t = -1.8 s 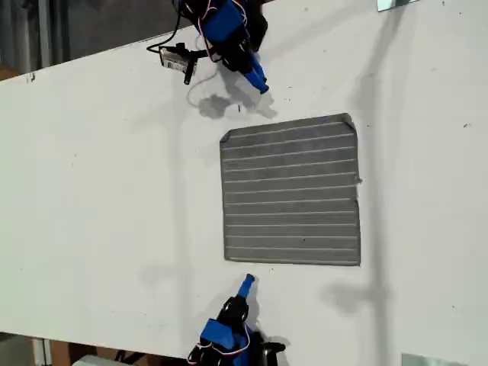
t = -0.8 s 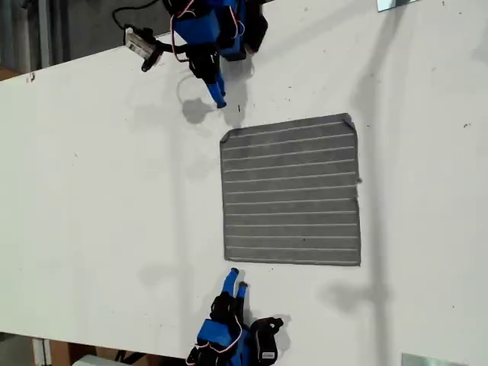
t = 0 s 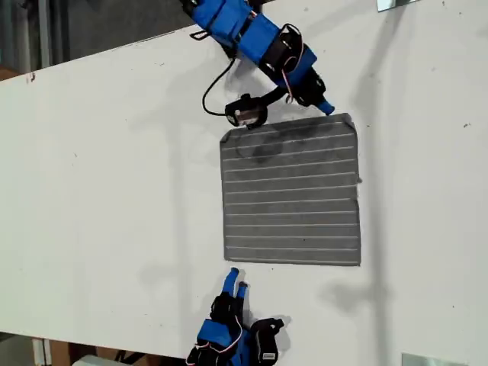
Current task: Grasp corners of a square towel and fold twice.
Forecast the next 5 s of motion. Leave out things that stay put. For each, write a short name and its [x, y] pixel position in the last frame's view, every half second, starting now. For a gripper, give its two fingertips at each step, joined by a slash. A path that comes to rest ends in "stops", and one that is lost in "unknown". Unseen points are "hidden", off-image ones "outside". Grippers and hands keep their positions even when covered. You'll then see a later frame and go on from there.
right gripper: [330, 112]/[326, 109] [346, 119]/[338, 114] [361, 127]/[350, 120] [358, 125]/[350, 120] [346, 120]/[343, 118] [337, 126]/[335, 125] [333, 132]/[331, 129] [331, 135]/[329, 133] stops
left gripper: [235, 270]/[243, 284] [235, 270]/[243, 284] [236, 270]/[243, 284] [236, 270]/[243, 284] [236, 270]/[244, 284] [243, 272]/[250, 285] [248, 271]/[253, 285] [281, 259]/[282, 278] [312, 254]/[312, 275] [340, 253]/[338, 273] [353, 252]/[351, 268]

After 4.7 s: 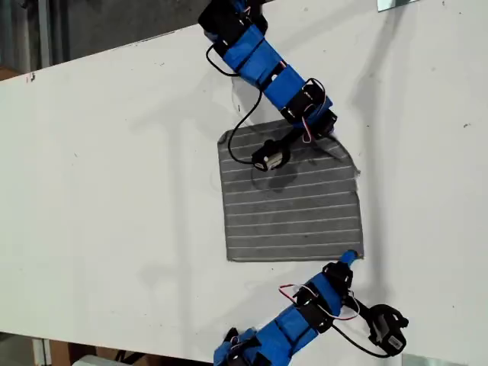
gray striped towel: [289, 192] [288, 193] [287, 193] [286, 194] [278, 193] [273, 193] [264, 193] [255, 193] [245, 193] [234, 194] [227, 194]
right gripper: [331, 135]/[329, 133] [331, 135]/[329, 133] [331, 135]/[329, 133] [331, 135]/[329, 133] [330, 133]/[328, 131] [320, 133]/[318, 130] [298, 134]/[298, 131] [273, 134]/[273, 131] [245, 135]/[246, 132] [224, 135]/[225, 132] [211, 136]/[213, 133]
left gripper: [353, 253]/[350, 271] [353, 251]/[352, 265] [354, 249]/[353, 258] [353, 247]/[354, 253] [338, 251]/[339, 255] [324, 250]/[325, 254] [299, 247]/[300, 251] [269, 248]/[270, 252] [236, 250]/[236, 255] [215, 251]/[215, 255] [206, 249]/[206, 253]

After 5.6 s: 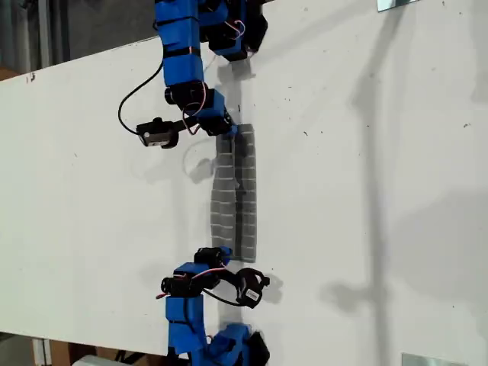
gray striped towel: [234, 194] [234, 194] [235, 194] [235, 194] [235, 194] [235, 194] [234, 186] [233, 181] [233, 186] [233, 191] [229, 179]
right gripper: [234, 133]/[235, 130] [239, 135]/[236, 125] [244, 138]/[238, 120] [237, 129]/[230, 110] [236, 136]/[230, 116] [236, 145]/[232, 130] [233, 140]/[231, 132] [228, 137]/[228, 132] [223, 150]/[223, 145] [218, 163]/[219, 158] [212, 150]/[213, 145]
left gripper: [230, 249]/[230, 254] [230, 246]/[231, 259] [230, 243]/[232, 263] [228, 246]/[230, 273] [226, 250]/[228, 275] [228, 251]/[229, 275] [229, 250]/[231, 274] [229, 252]/[230, 276] stops

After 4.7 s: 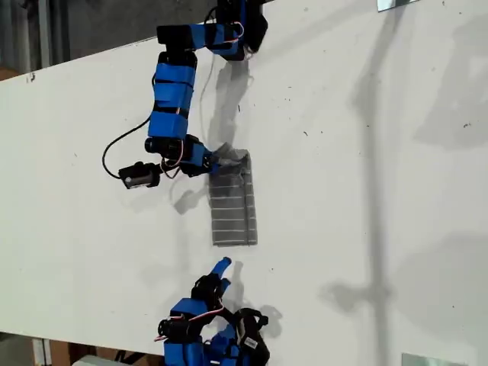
gray striped towel: [233, 194] [226, 166] [219, 138] [220, 148] [222, 158] [223, 168] [223, 174] stops
right gripper: [216, 169]/[217, 164] [208, 133]/[209, 128] [200, 98]/[202, 91] [203, 124]/[205, 119] [207, 151]/[208, 146] [210, 176]/[211, 172] [219, 191]/[216, 184] [199, 180]/[193, 162] [222, 146]/[222, 126] [231, 121]/[238, 101] [237, 113]/[242, 95]
left gripper: [227, 259]/[227, 281] [230, 253]/[229, 275] [232, 247]/[231, 268] [229, 258]/[231, 280] [227, 270]/[230, 291] [224, 281]/[230, 301] [223, 282]/[230, 301] [223, 282]/[230, 301] [224, 276]/[233, 292] [230, 272]/[238, 285] [233, 271]/[238, 284]

